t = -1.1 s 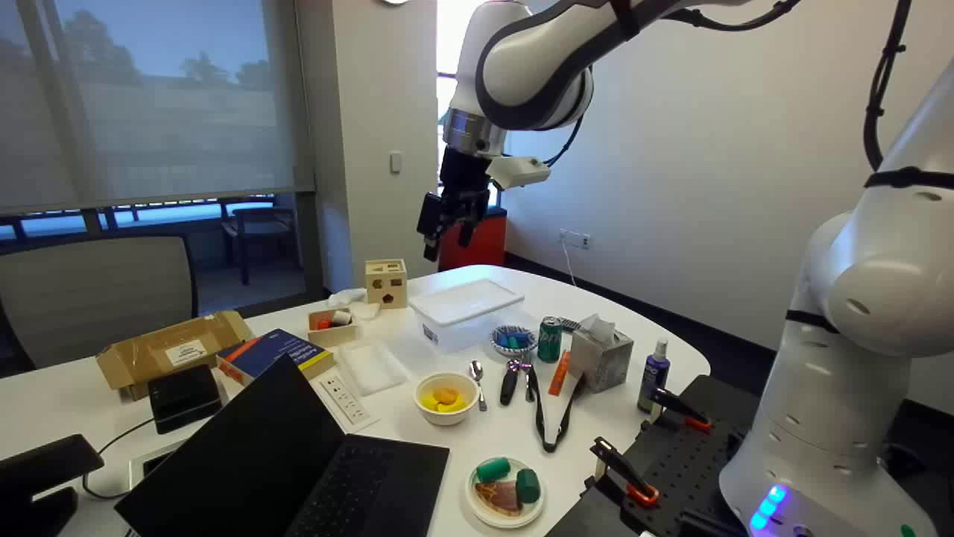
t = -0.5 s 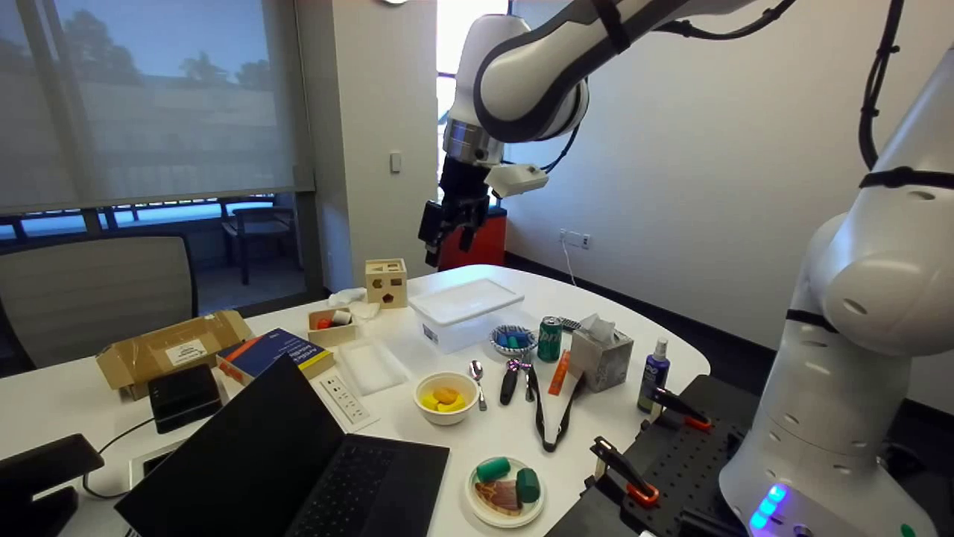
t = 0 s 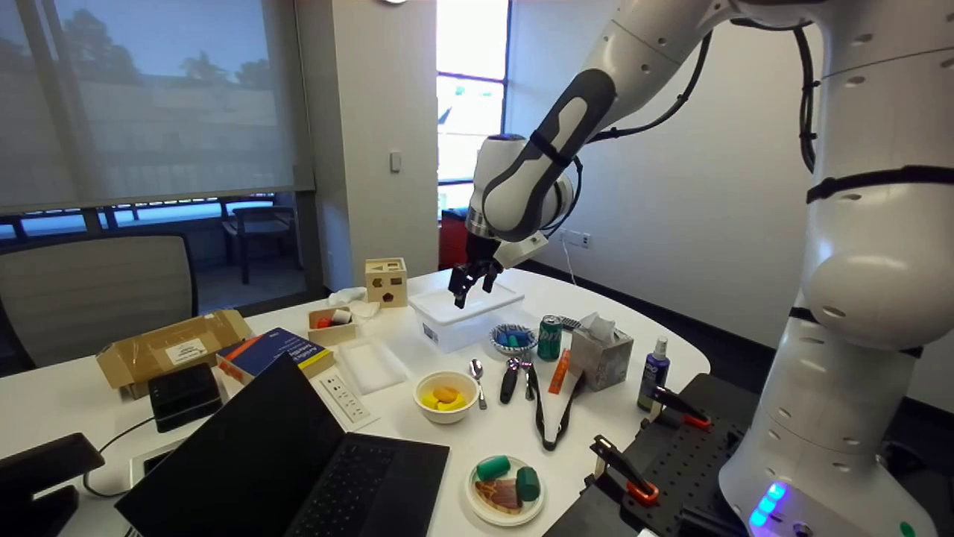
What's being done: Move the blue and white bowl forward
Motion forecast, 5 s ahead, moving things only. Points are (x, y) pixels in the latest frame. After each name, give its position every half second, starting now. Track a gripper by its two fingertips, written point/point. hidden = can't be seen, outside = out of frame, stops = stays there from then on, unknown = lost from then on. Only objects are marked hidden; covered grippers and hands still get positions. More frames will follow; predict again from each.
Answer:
gripper: (484, 291)/(459, 306) (499, 316)/(476, 329) (507, 329)/(482, 340) (517, 339)/(491, 349) (513, 341)/(487, 350) (515, 345)/(490, 354) (506, 347)/(495, 350) (500, 346)/(497, 347) (495, 341)/(492, 342) (485, 340)/(482, 341) (488, 345)/(485, 347)

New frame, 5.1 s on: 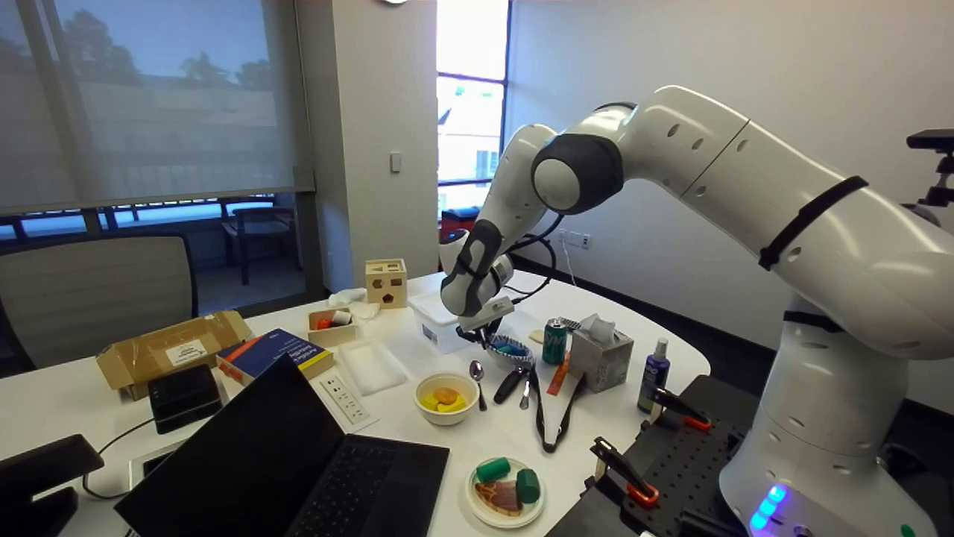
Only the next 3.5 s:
blue and white patterned bowl: (508, 352) (505, 358) (501, 365) (506, 381) (512, 399) (518, 416) stops
gripper: (488, 345)/(485, 347) (484, 347)/(480, 348) (481, 358)/(478, 360) (478, 374)/(475, 376) (491, 398)/(487, 400) (493, 410)/(490, 411) (492, 396)/(472, 402) (497, 369)/(461, 373)

